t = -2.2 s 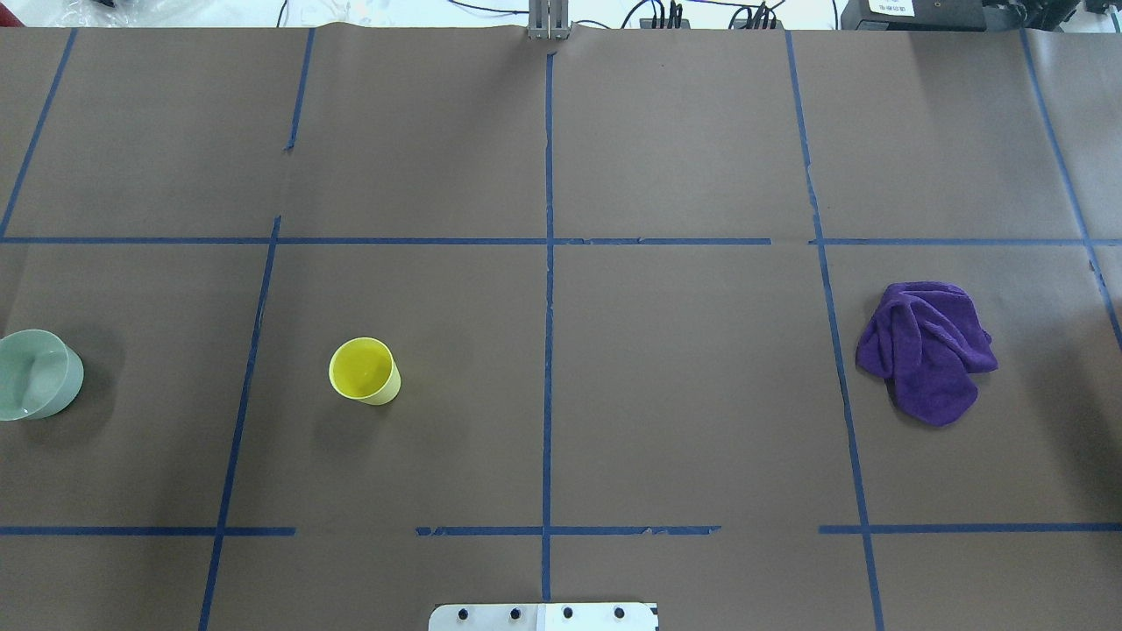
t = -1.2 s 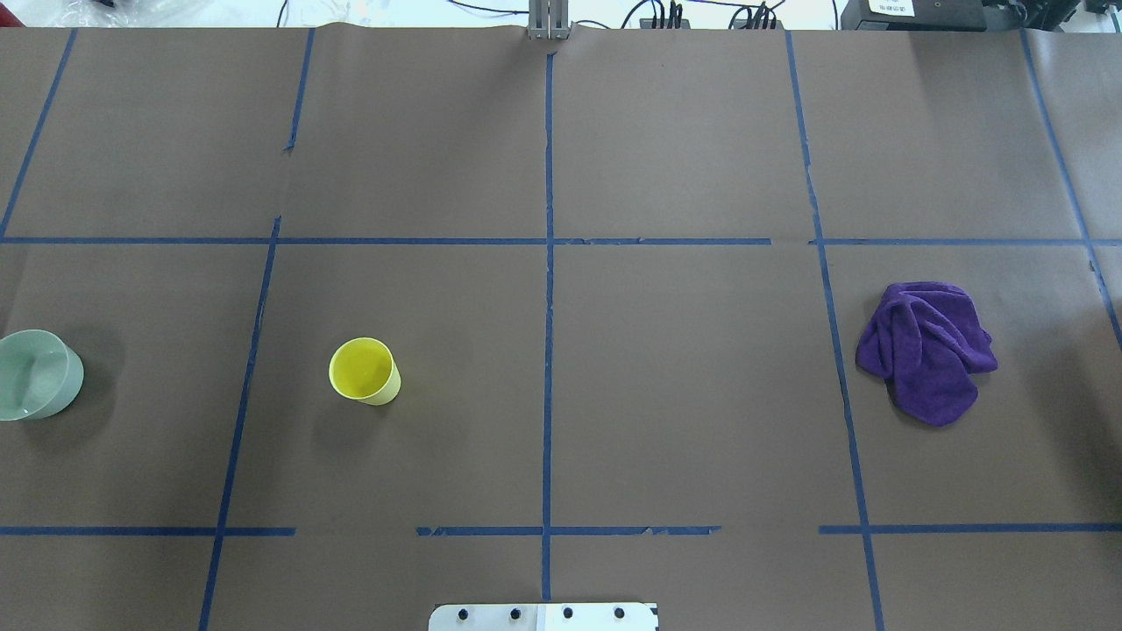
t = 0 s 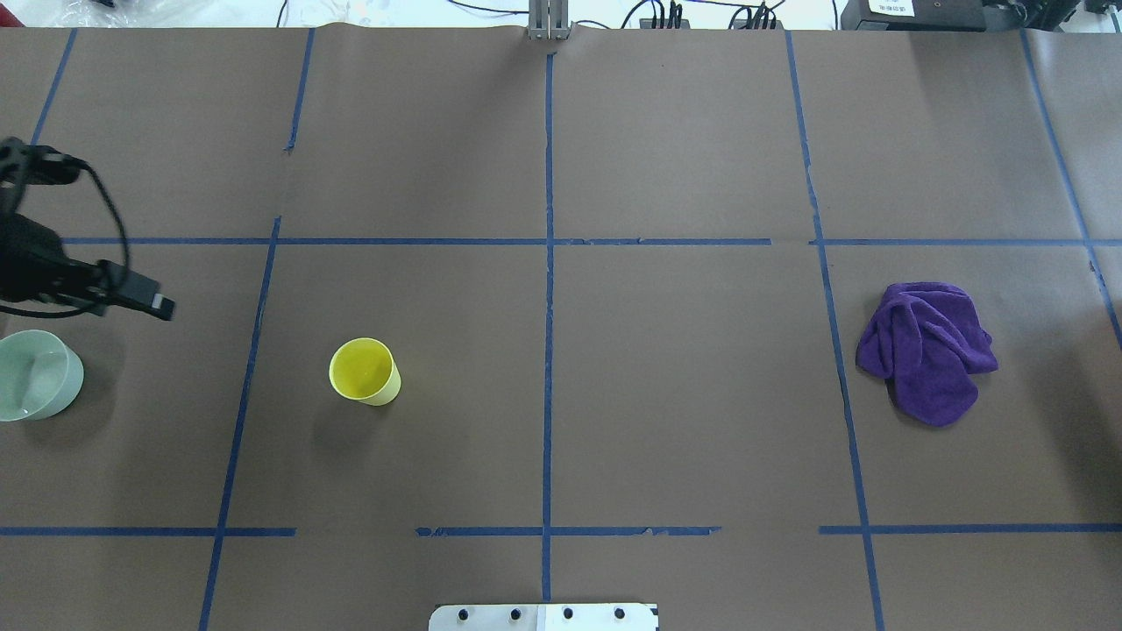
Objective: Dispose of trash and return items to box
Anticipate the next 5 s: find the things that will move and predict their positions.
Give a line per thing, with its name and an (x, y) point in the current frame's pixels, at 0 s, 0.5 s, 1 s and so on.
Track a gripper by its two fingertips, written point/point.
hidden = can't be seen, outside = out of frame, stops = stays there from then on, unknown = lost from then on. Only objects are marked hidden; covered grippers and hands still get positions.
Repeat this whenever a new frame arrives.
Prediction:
yellow cup: (365, 372) (365, 372) (365, 372) (365, 372) (371, 375) (375, 377) (278, 295) (49, 248) hidden hidden hidden
left gripper: (168, 319)/(174, 303) (253, 338)/(260, 319) (338, 357)/(346, 335) (362, 366)/(371, 345) (371, 368)/(378, 353) (376, 368)/(382, 359) (266, 291)/(269, 280) outside outside outside outside

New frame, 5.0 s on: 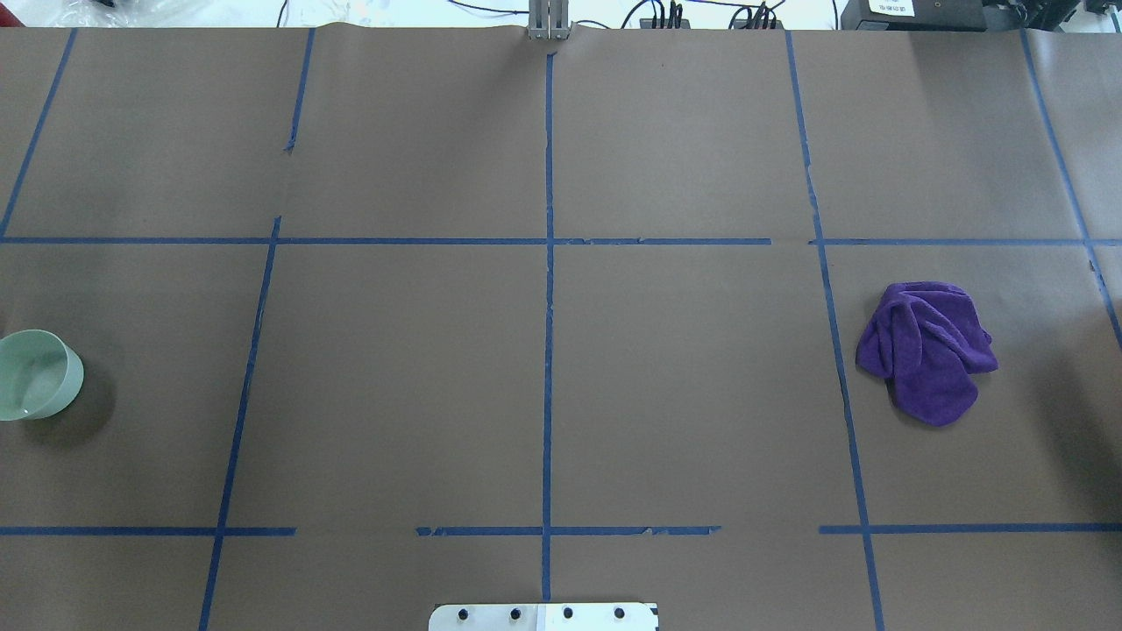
purple cloth: (926, 351) (926, 351) (926, 351) (926, 351) (926, 351) (926, 351) (921, 349) (915, 347) (977, 316) (1045, 284) hidden
right gripper: outside outside (1082, 269)/(1089, 285) (1000, 281)/(1006, 297) (925, 293)/(930, 311) (891, 311)/(896, 330) (890, 315)/(894, 331) (901, 315)/(904, 327) (997, 285)/(1001, 295) (1097, 252)/(1101, 261) outside

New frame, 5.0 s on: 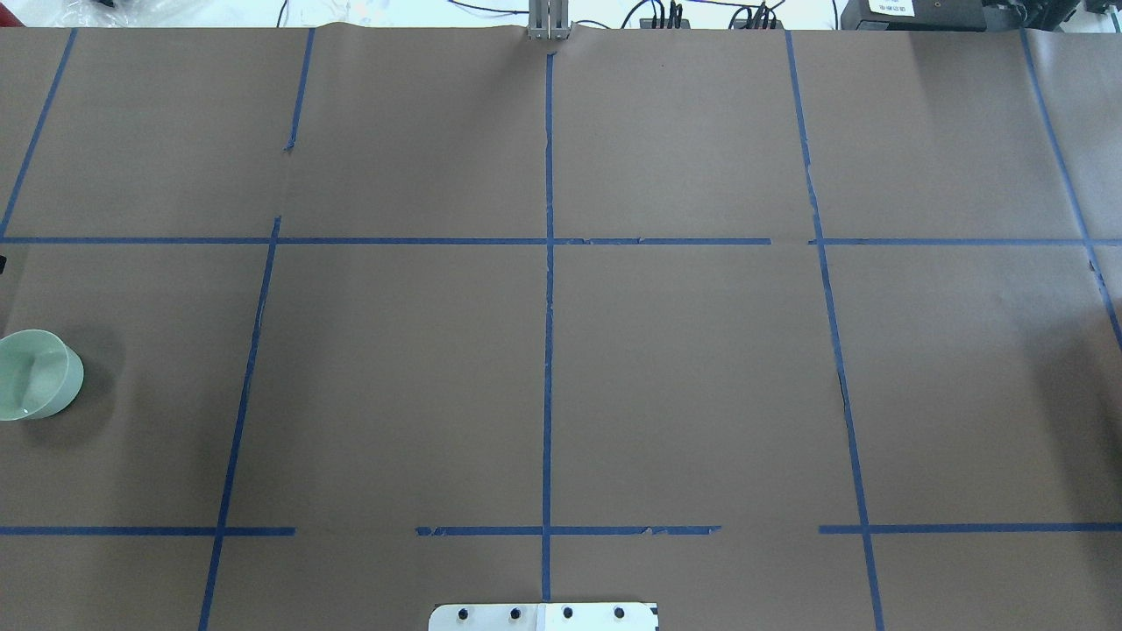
pale green bowl: (37, 375) (37, 375) (37, 375) (37, 375) (37, 375) (39, 374) (35, 360) (26, 344) hidden hidden hidden
left gripper: (0, 272)/(5, 259) (7, 279)/(12, 265) (31, 305)/(36, 291) (75, 356)/(80, 342) (97, 378)/(102, 362) (101, 383)/(107, 369) (82, 369)/(87, 360) (68, 354)/(74, 344) outside outside outside

